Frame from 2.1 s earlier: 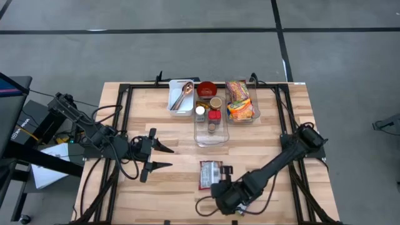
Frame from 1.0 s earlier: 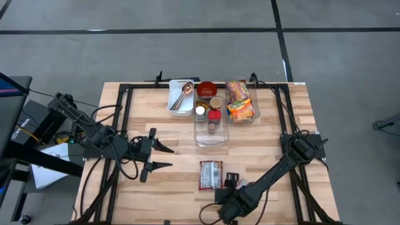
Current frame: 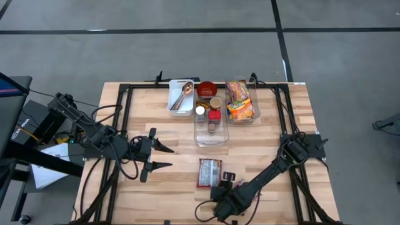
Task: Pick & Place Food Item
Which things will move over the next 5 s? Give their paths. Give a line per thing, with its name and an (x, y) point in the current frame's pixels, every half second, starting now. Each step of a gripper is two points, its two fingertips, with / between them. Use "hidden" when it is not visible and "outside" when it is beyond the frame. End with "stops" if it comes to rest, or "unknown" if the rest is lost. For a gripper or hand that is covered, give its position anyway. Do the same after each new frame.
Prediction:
red instant noodle packet: (209, 173) (208, 169) (230, 174) (234, 156) (239, 108) (242, 100) (245, 103) (244, 104) stops
robot's left gripper: (174, 153)/(172, 164) (174, 153)/(173, 164) (174, 153)/(173, 164) (175, 152)/(173, 164) (177, 146)/(176, 158) (178, 142)/(177, 154) stops
robot's right gripper: (218, 192)/(219, 185) (217, 181)/(217, 180) (227, 174)/(227, 173) (237, 144)/(237, 144) (245, 104)/(245, 104) (250, 88)/(250, 88) (251, 94)/(251, 94) (248, 104)/(248, 104) (251, 102)/(251, 101) (251, 91)/(253, 89) (241, 98)/(243, 96)

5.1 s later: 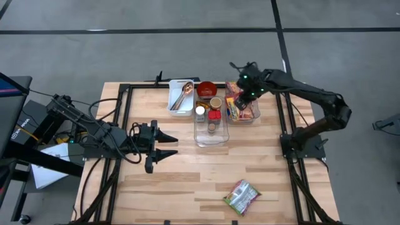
robot's right gripper: (240, 100)/(241, 98) (242, 102)/(242, 102) (242, 102)/(242, 102) (247, 95)/(247, 95) (256, 130)/(256, 130) (265, 173)/(268, 167) (262, 189)/(265, 186) (262, 195)/(265, 192) (259, 198)/(261, 194) (256, 195)/(256, 195) (253, 206)/(253, 206)

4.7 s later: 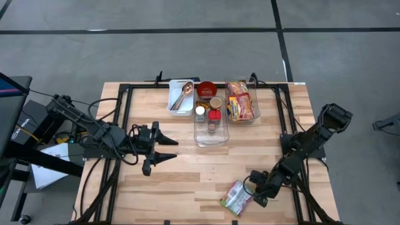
pink and green noodle packet: (238, 198) (236, 202) (234, 199) (229, 177) (234, 145) (238, 122) (237, 110) (237, 97) (238, 93) (239, 91) (241, 90)
robot's right gripper: (255, 197)/(255, 197) (253, 209)/(253, 209) (244, 205)/(244, 205) (234, 184)/(234, 184) (232, 144)/(232, 144) (241, 113)/(241, 113) (242, 99)/(242, 99) (241, 90)/(241, 90) (242, 81)/(242, 81) (245, 80)/(245, 80) (246, 79)/(246, 79)

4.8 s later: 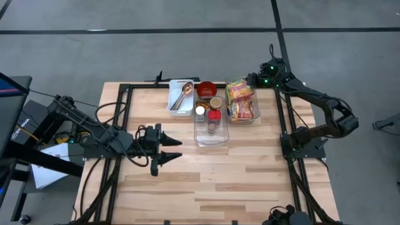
robot's left gripper: (182, 144)/(182, 154) (183, 141)/(183, 152) (183, 139)/(184, 149) (183, 139)/(184, 149) (183, 139)/(183, 149) (180, 123)/(184, 132) (203, 133)/(203, 136) (191, 144)/(191, 144) (167, 142)/(167, 142) (161, 143)/(161, 143) (159, 145)/(159, 145)
robot's right gripper: (246, 79)/(246, 79) (248, 77)/(249, 77) (245, 78)/(249, 78) (239, 85)/(239, 85) (238, 80)/(238, 80) (238, 117)/(238, 117) (241, 135)/(241, 135) (241, 133)/(241, 133) (245, 132)/(245, 132) (241, 140)/(241, 140) (241, 141)/(241, 141)

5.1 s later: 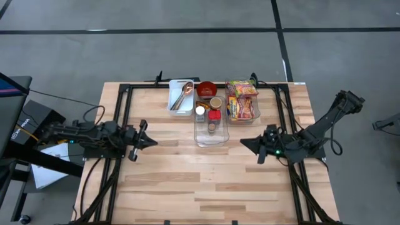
robot's right gripper: (241, 141)/(241, 141) (245, 136)/(245, 136) (244, 147)/(244, 147) (237, 141)/(237, 141) (235, 135)/(235, 135) (244, 138)/(244, 138) (250, 139)/(250, 139) (253, 139)/(253, 139) (252, 134)/(252, 134) stops

